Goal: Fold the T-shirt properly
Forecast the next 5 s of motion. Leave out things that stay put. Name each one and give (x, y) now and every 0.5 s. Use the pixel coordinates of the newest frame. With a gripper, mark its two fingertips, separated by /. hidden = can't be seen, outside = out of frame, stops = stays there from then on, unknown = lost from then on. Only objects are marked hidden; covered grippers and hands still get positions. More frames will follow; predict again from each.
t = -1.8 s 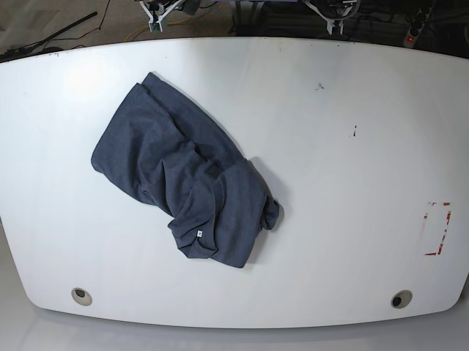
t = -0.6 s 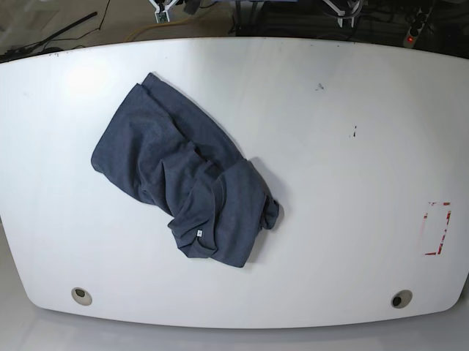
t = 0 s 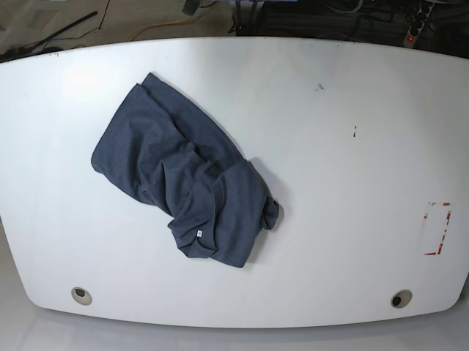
dark blue T-shirt: (189, 173) (189, 173) (189, 173) (189, 173) (189, 173) (189, 173) (210, 166) (232, 154) (238, 150) stops
robot's left gripper: outside outside (395, 32)/(365, 28) (396, 60)/(358, 56) (394, 80)/(355, 76) (392, 89)/(353, 85) (395, 99)/(356, 93) (396, 108)/(356, 102) (396, 108)/(356, 103) (395, 108)/(356, 103) (337, 111)/(297, 99)
robot's right gripper: outside outside (147, 25)/(135, 27) (139, 85)/(127, 87) (154, 119)/(132, 130) (154, 125)/(127, 138) (206, 97)/(183, 116) (254, 85)/(237, 111) (214, 160)/(190, 184) (197, 212)/(174, 229) (199, 226)/(177, 237)

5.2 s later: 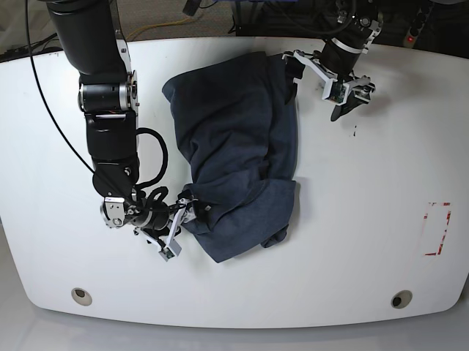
dark blue T-shirt: (238, 150) (240, 149) (239, 151) (239, 153) (249, 157) (259, 161) (265, 164) stops
robot's left gripper: (331, 116)/(292, 102) (326, 121)/(287, 107) (286, 125)/(251, 107) (306, 133)/(273, 115) (356, 161)/(319, 142) (371, 173)/(335, 153) (370, 173)/(333, 153) (369, 173)/(333, 153) (376, 180)/(337, 161) (386, 172)/(344, 158) (414, 149)/(374, 147)
robot's right gripper: (201, 220)/(179, 230) (201, 222)/(195, 224) (195, 212)/(191, 215) (177, 208)/(172, 212) (163, 171)/(157, 174) (178, 159)/(149, 181) (175, 159)/(148, 177) (195, 149)/(171, 171) (191, 147)/(171, 165) (176, 154)/(175, 155) (176, 153)/(174, 155)

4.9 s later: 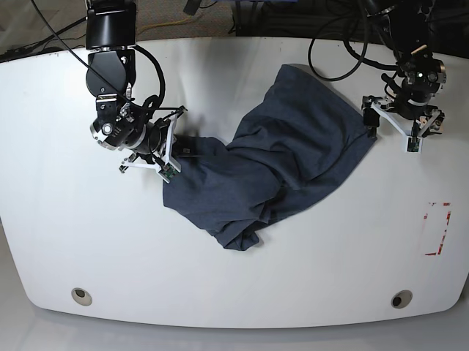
dark blue T-shirt: (267, 162) (267, 162) (266, 164) (269, 165) (288, 164) (322, 186) (318, 250) (302, 271) (276, 217) (280, 184) (285, 170)
robot's left gripper: (415, 146)/(375, 143) (401, 147)/(367, 146) (379, 154)/(353, 151) (367, 154)/(366, 154) (388, 160)/(387, 159) (433, 211)/(432, 210) outside outside outside (468, 159)/(467, 158) (454, 144)/(453, 144)
robot's right gripper: (176, 153)/(174, 155) (176, 153)/(175, 155) (176, 153)/(175, 155) (176, 153)/(175, 155) (178, 163)/(176, 164) (163, 218)/(161, 219) (129, 310)/(127, 312) (88, 349)/(86, 350) (98, 247)/(96, 248) (115, 166)/(113, 167) (122, 172)/(120, 173)

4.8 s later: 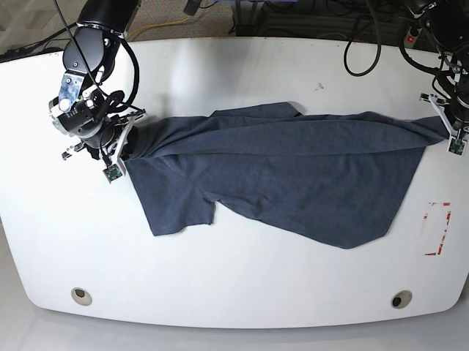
dark blue T-shirt: (284, 169) (286, 172) (287, 176) (288, 179) (288, 179) (288, 179) (279, 171) (270, 163) (265, 159) stops
robot's left gripper: (456, 141)/(455, 140) (460, 155)/(459, 155) (466, 159)/(465, 158) (466, 159)/(464, 158) (457, 159)/(456, 159) (458, 158)/(457, 158) (458, 158)/(457, 158) (455, 165)/(454, 165) (449, 169)/(447, 168) stops
robot's right gripper: (121, 154)/(119, 154) (127, 219)/(125, 219) (149, 241)/(133, 244) (147, 185)/(119, 195) (185, 141)/(157, 150) (210, 153)/(184, 159) (203, 156)/(201, 157) (184, 121)/(184, 121) (145, 87)/(144, 87) (174, 97)/(140, 104) (183, 127)/(161, 128)

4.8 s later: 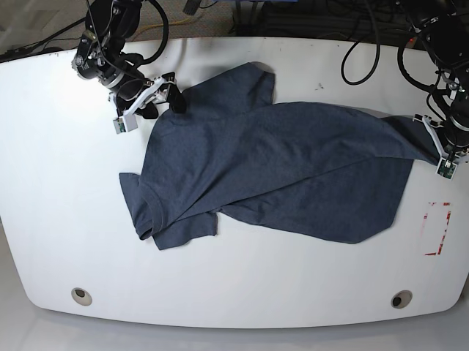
dark blue T-shirt: (265, 159) (266, 159) (267, 160) (261, 157) (255, 153) (247, 151) (233, 159) (235, 202) (246, 275) (270, 301) (263, 268)
robot's left gripper: (446, 169)/(445, 168) (446, 168)/(445, 168) (446, 168)/(445, 168) (445, 169)/(444, 169) (445, 169)/(444, 169) (421, 157)/(420, 156) (384, 200)/(383, 199) (398, 274)/(397, 273) outside outside (440, 321)/(439, 320)
robot's right gripper: (179, 114)/(156, 116) (183, 140)/(161, 141) (166, 149)/(143, 148) (196, 144)/(173, 145) (178, 140)/(177, 140) (154, 105)/(152, 105) (128, 143)/(126, 143) (79, 245)/(77, 246) outside outside (65, 249)/(63, 250)

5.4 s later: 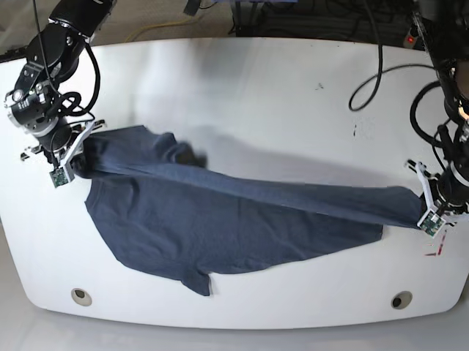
dark blue T-shirt: (218, 211) (221, 182) (220, 199) (267, 269) (267, 301) (253, 278) (236, 224) (234, 188) (236, 170) (237, 171) (239, 178)
robot's left gripper: (426, 233)/(425, 232) (402, 154)/(401, 154) (401, 215)/(400, 215) (451, 318)/(450, 317) outside outside (436, 220)/(435, 220) (429, 142)/(428, 141) (432, 121)/(431, 121) (431, 137)/(430, 136) (427, 163)/(426, 163)
robot's right gripper: (79, 169)/(77, 169) (85, 128)/(83, 129) (84, 183)/(82, 184) (72, 294)/(70, 295) outside (58, 291)/(56, 292) (65, 210)/(63, 211) (84, 150)/(82, 150) (93, 103)/(91, 103) (108, 108)/(106, 108) (110, 134)/(108, 134)

